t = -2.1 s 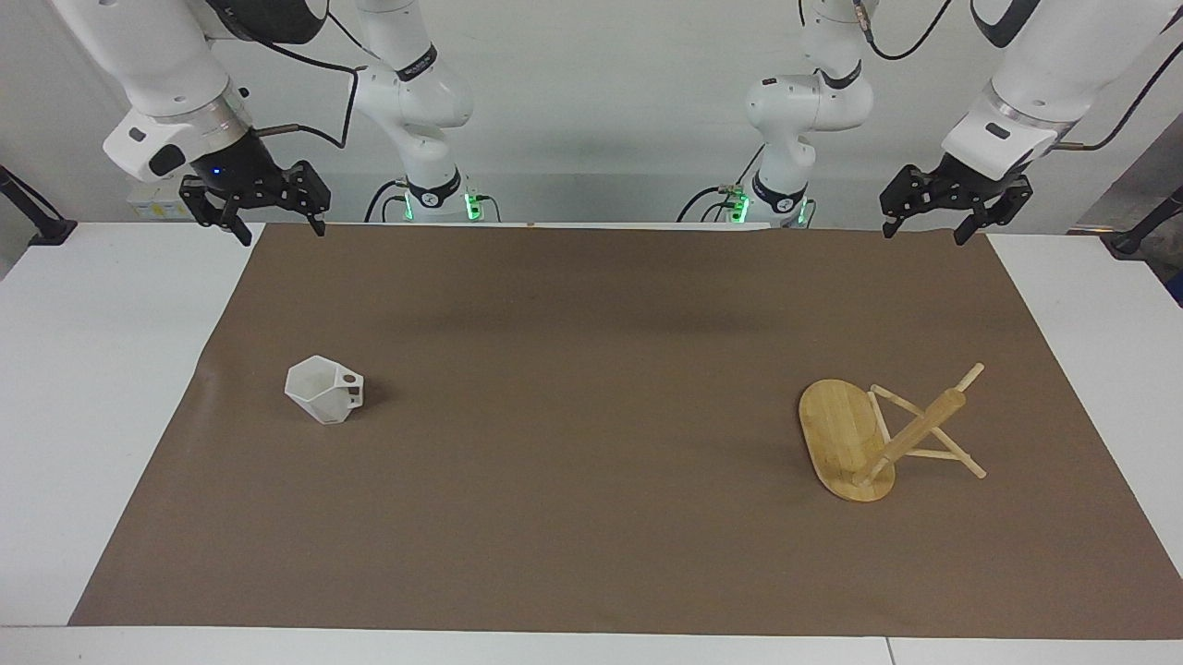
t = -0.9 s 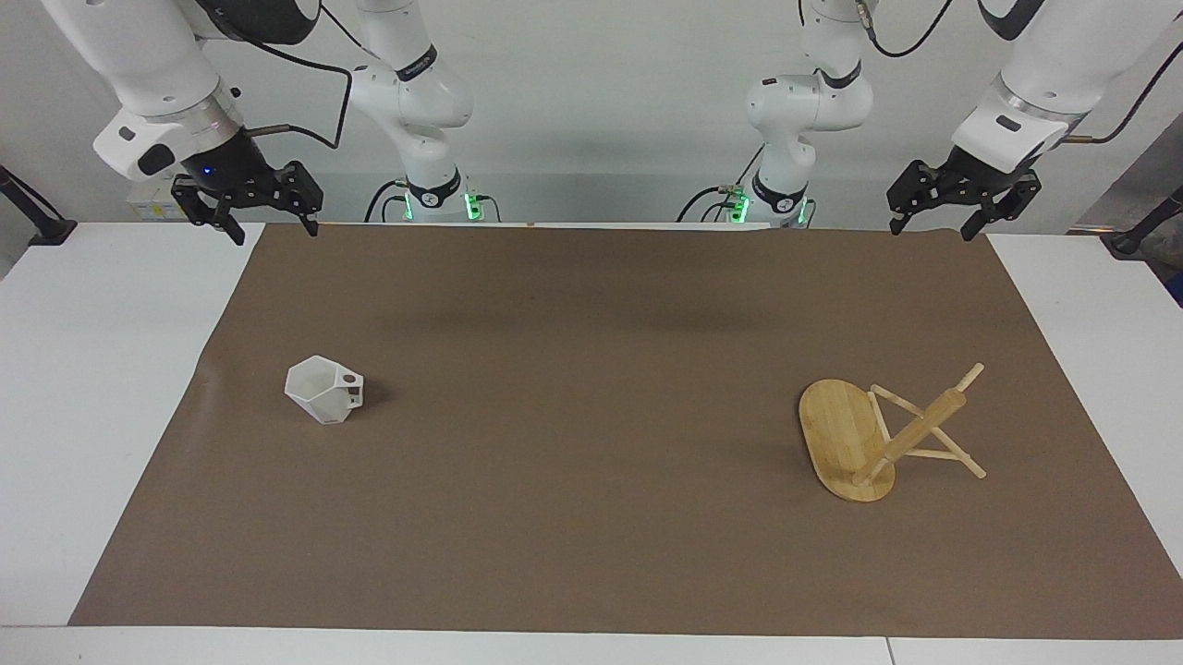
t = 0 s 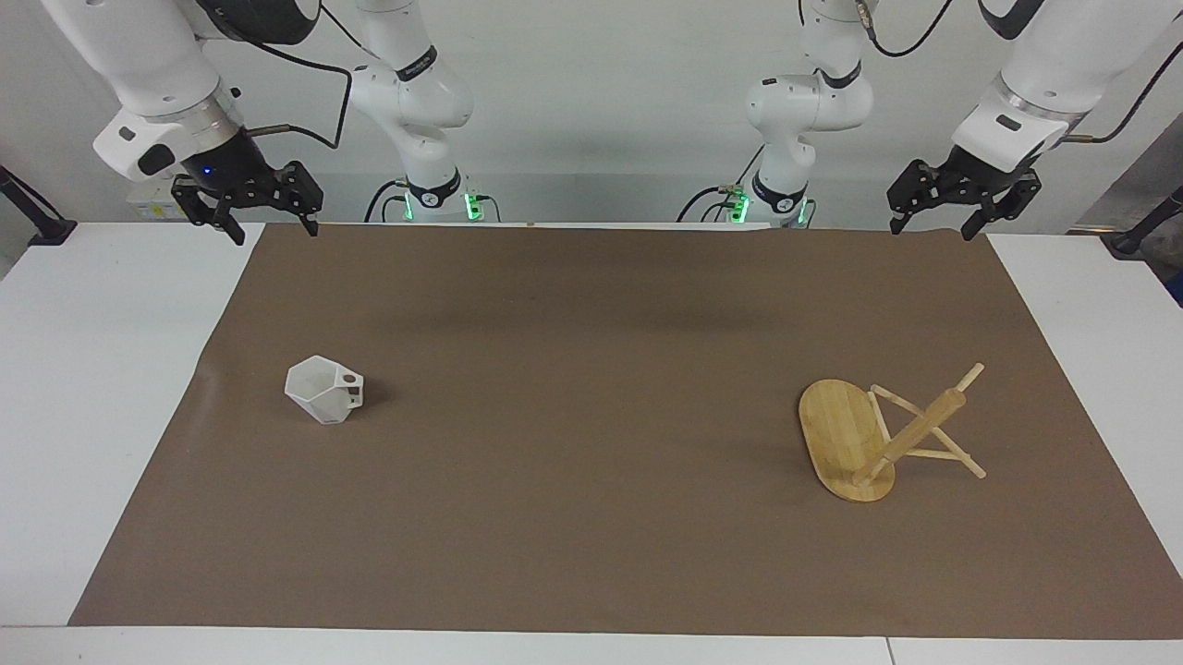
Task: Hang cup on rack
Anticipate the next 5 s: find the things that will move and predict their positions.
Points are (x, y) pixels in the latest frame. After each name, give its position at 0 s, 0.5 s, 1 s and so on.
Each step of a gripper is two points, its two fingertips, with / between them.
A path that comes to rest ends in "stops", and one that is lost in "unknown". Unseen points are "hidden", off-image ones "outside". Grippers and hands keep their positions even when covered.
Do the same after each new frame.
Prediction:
robot's right gripper: (243, 239)/(311, 231) (243, 239)/(311, 231) (243, 239)/(311, 231) (243, 239)/(311, 231) (243, 240)/(311, 232) (247, 277)/(314, 271) (250, 313)/(312, 310) (242, 380)/(301, 374) (265, 395)/(320, 389) (270, 394)/(321, 389) (294, 396)/(304, 395)

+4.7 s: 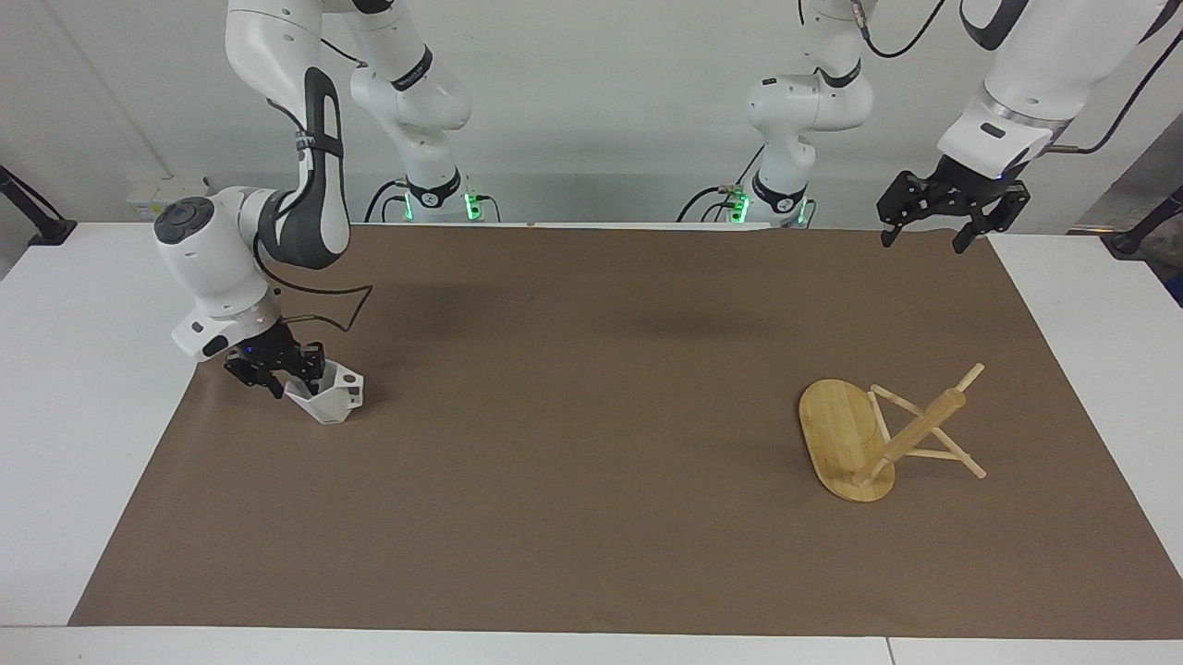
white faceted cup: (323, 390) (325, 390) (323, 379) (337, 343) (404, 280) (519, 236) (632, 221) (688, 236) (719, 241) stops
robot's left gripper: (889, 241)/(957, 246) (889, 240)/(957, 244) (890, 244)/(959, 248) (876, 251)/(945, 258) (868, 258)/(940, 279) (828, 251)/(888, 290) (803, 238)/(849, 286) (775, 223)/(807, 273) (740, 215)/(766, 265) (736, 231)/(763, 282) (729, 246)/(752, 290)
robot's right gripper: (280, 396)/(315, 392) (298, 395)/(300, 395) (297, 393)/(300, 393) (283, 355)/(286, 354) (380, 290)/(382, 288) (493, 249)/(495, 247) (607, 245)/(610, 243) (657, 252)/(659, 251) (694, 255)/(696, 253) stops

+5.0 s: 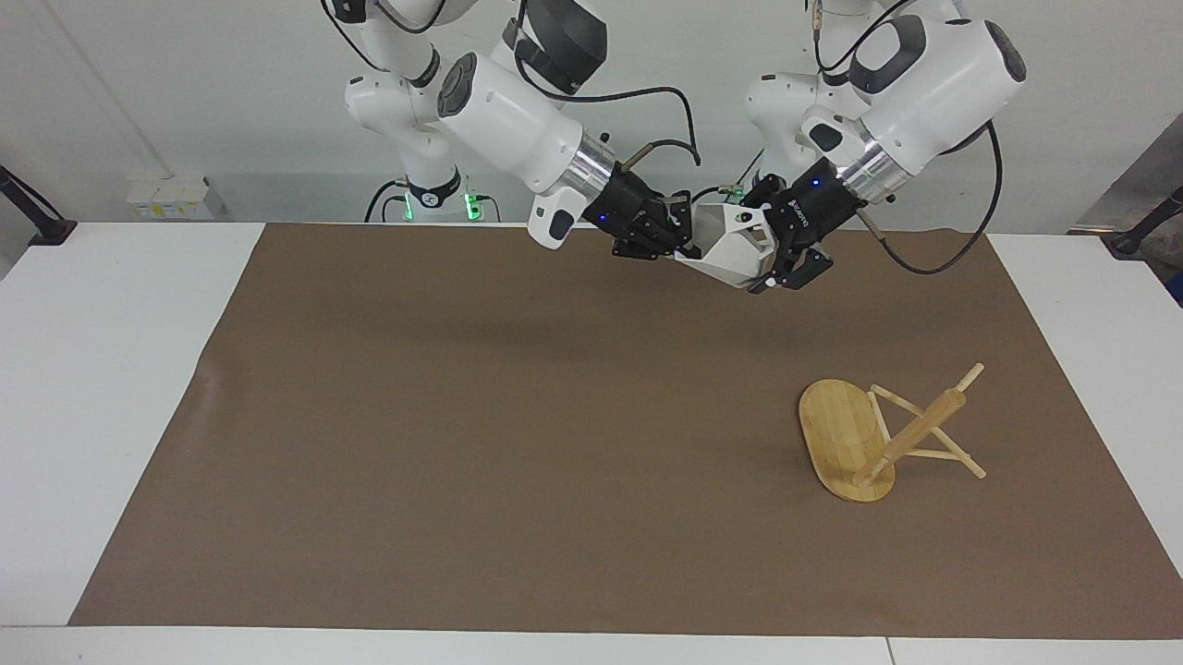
white faceted cup: (726, 246) (725, 248) (729, 250) (742, 267) (761, 291) (790, 333) (801, 371) (819, 388) (841, 398) (859, 406) (874, 410)
robot's left gripper: (729, 246)/(752, 290) (730, 250)/(749, 289) (731, 251)/(751, 290) (736, 256)/(755, 292) (766, 272)/(794, 305) (776, 300)/(813, 323) (774, 344)/(811, 358) (781, 363)/(818, 374) (806, 368)/(843, 378) (822, 376)/(858, 384) (837, 381)/(872, 387)
robot's right gripper: (695, 260)/(697, 259) (694, 261)/(696, 260) (685, 266)/(706, 254) (657, 277)/(701, 254) (599, 276)/(649, 253) (440, 307)/(501, 291) (252, 302)/(317, 297) (202, 299)/(274, 302) (219, 286)/(288, 289) (246, 275)/(311, 273) (235, 273)/(300, 273)

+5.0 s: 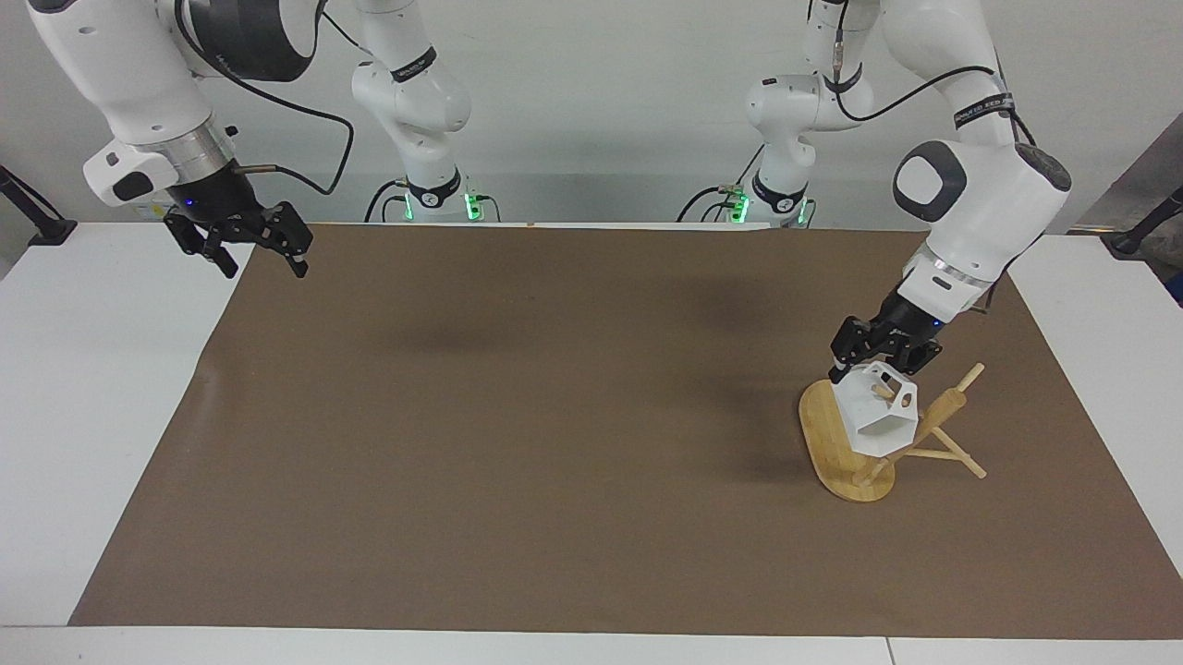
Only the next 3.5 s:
robot's left gripper: (837, 381)/(872, 387) (838, 376)/(883, 384) (875, 340)/(928, 346) (896, 294)/(959, 299) (924, 258)/(992, 264) (917, 253)/(984, 260) (904, 231)/(972, 240) (907, 226)/(975, 234)

